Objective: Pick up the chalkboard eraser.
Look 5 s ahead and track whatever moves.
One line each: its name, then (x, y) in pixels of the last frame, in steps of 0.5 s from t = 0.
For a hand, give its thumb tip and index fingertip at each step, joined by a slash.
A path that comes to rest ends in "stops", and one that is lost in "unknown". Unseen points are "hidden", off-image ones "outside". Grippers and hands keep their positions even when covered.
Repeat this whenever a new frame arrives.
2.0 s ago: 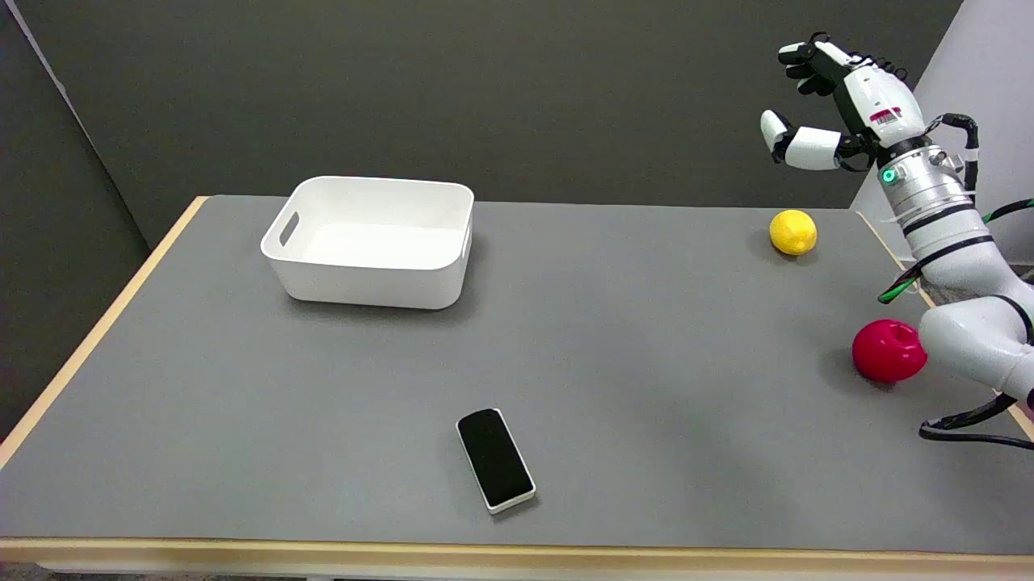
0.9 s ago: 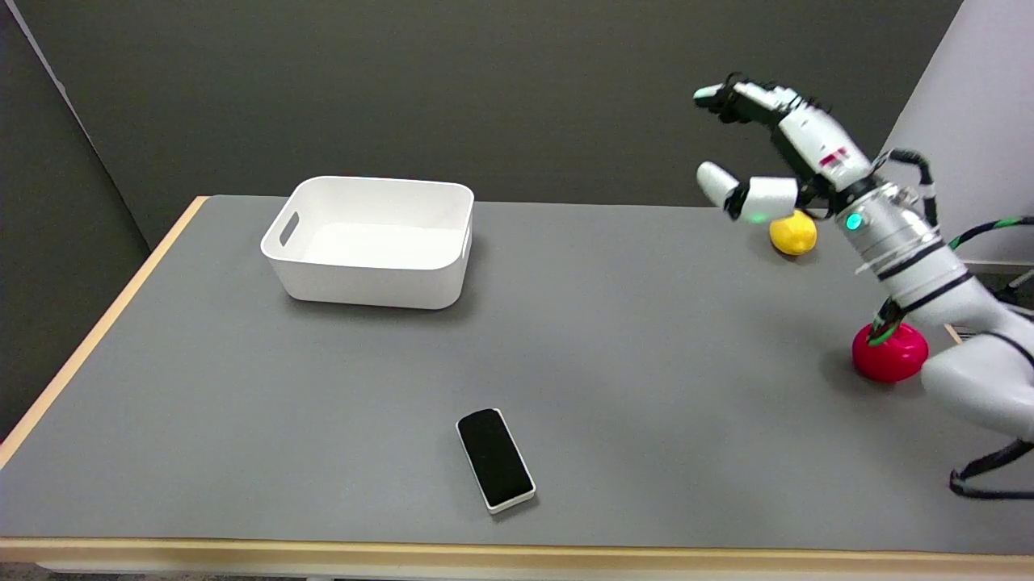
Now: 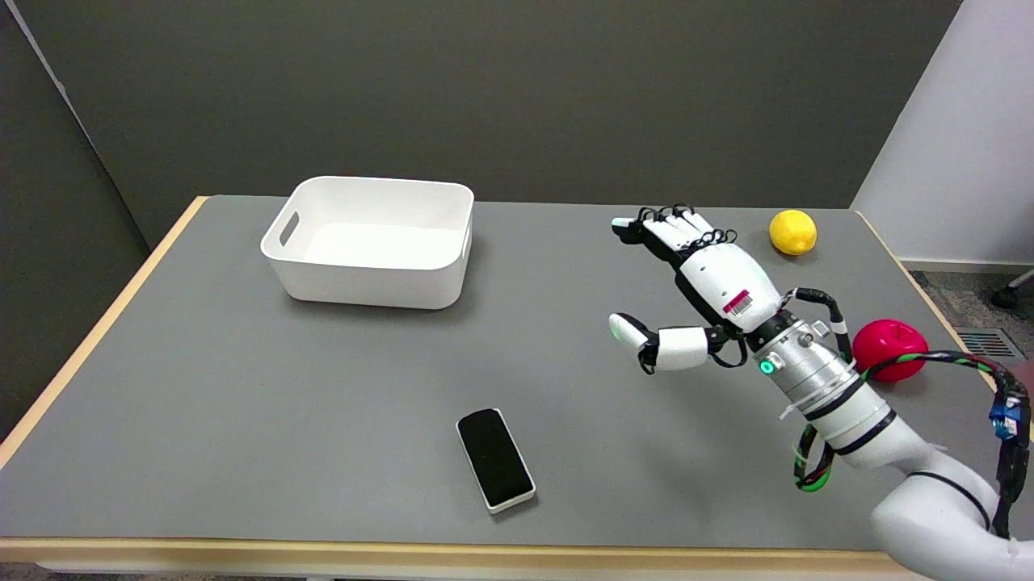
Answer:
white five-fingered robot hand: (614, 320)/(614, 224) (599, 290)/(617, 195) (549, 260)/(601, 165) (529, 306)/(588, 208) (495, 372)/(543, 276) (478, 417)/(527, 310) (461, 431)/(516, 321) (451, 450)/(506, 340) (446, 479)/(501, 368) (446, 484)/(499, 371) (477, 475)/(493, 366)

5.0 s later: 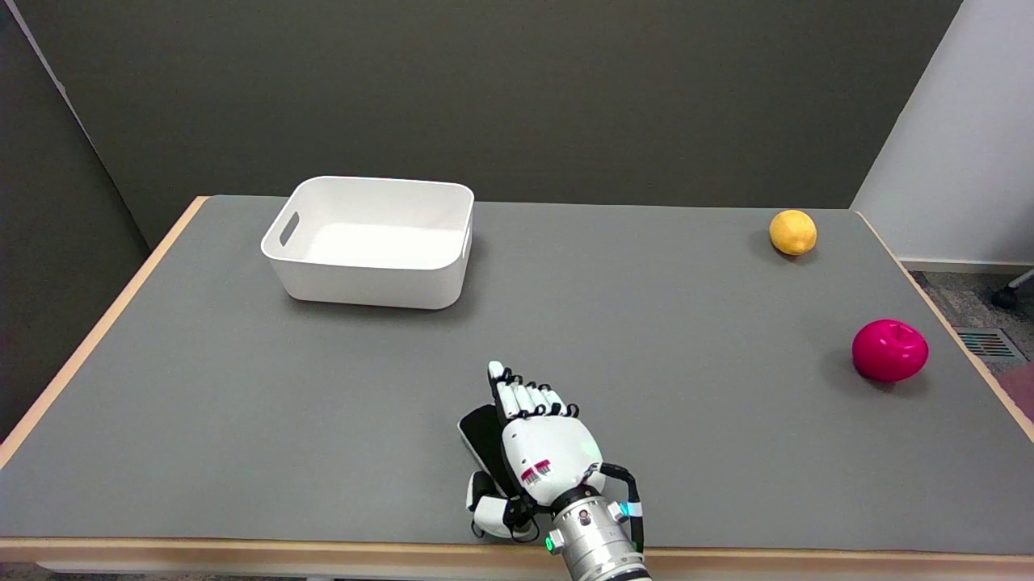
black and white chalkboard eraser: (499, 455) (508, 446) (517, 437) (524, 428) (529, 421) (532, 418) (532, 418) (532, 418) (533, 417) (536, 408) (534, 380)
white five-fingered robot hand: (477, 475)/(493, 366) (485, 460)/(497, 366) (493, 446)/(500, 365) (498, 431)/(503, 358) (498, 416)/(504, 340) (483, 417)/(509, 325) (478, 423)/(517, 325) (487, 425)/(525, 335) (499, 428)/(532, 345) (509, 422)/(534, 345) (507, 395)/(532, 318)

